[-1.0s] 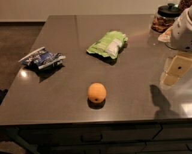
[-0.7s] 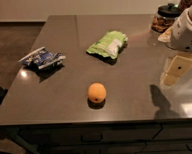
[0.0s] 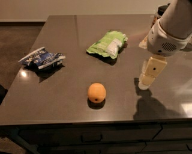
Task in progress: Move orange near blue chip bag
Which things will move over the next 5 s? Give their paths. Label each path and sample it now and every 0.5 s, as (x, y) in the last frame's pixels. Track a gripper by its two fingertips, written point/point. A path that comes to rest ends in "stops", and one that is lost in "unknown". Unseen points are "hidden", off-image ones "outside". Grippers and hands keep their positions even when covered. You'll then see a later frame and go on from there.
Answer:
orange: (97, 93) (97, 93) (97, 93) (97, 93) (97, 93) (97, 92) (96, 90) (93, 87) (84, 83) (78, 78) (73, 75)
robot gripper: (143, 88)/(140, 45) (127, 95)/(125, 56) (113, 105)/(111, 65) (103, 110)/(103, 69) (94, 111)/(96, 72) (89, 108)/(91, 76) (88, 103)/(89, 80) (84, 99)/(85, 80) (76, 94)/(77, 76) (69, 89)/(71, 72) (64, 86)/(67, 69)

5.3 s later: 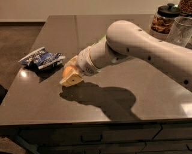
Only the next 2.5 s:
orange: (71, 73) (66, 72) (62, 71) (60, 70) (61, 70) (64, 70)
robot gripper: (61, 83)/(64, 67) (56, 81)/(61, 65) (52, 79)/(58, 64) (51, 78)/(57, 63) (52, 77)/(58, 62) (52, 86)/(65, 55)

